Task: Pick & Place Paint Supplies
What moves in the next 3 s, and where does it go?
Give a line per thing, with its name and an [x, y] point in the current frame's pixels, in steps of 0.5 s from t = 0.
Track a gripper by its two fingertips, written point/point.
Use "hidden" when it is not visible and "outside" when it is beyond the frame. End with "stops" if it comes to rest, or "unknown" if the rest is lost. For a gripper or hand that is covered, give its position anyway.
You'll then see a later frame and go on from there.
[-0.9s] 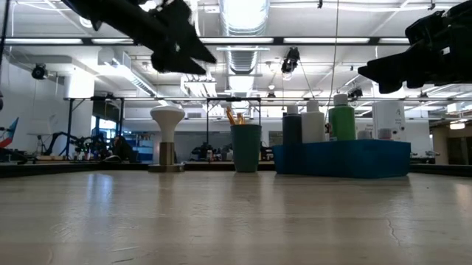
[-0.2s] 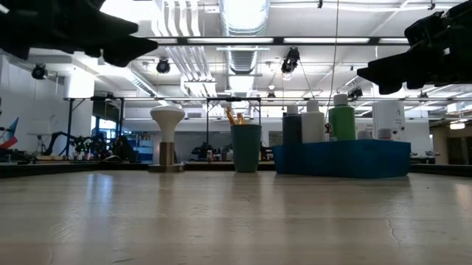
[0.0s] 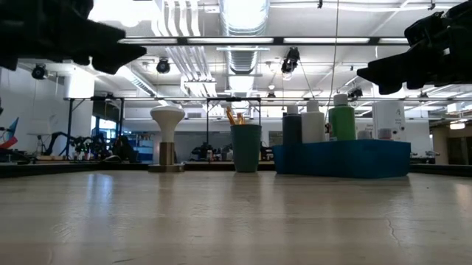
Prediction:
robot's left gripper: [147, 52]/[127, 35] [131, 59]/[108, 44] [123, 81]/[96, 70] [123, 77]/[97, 62] stops

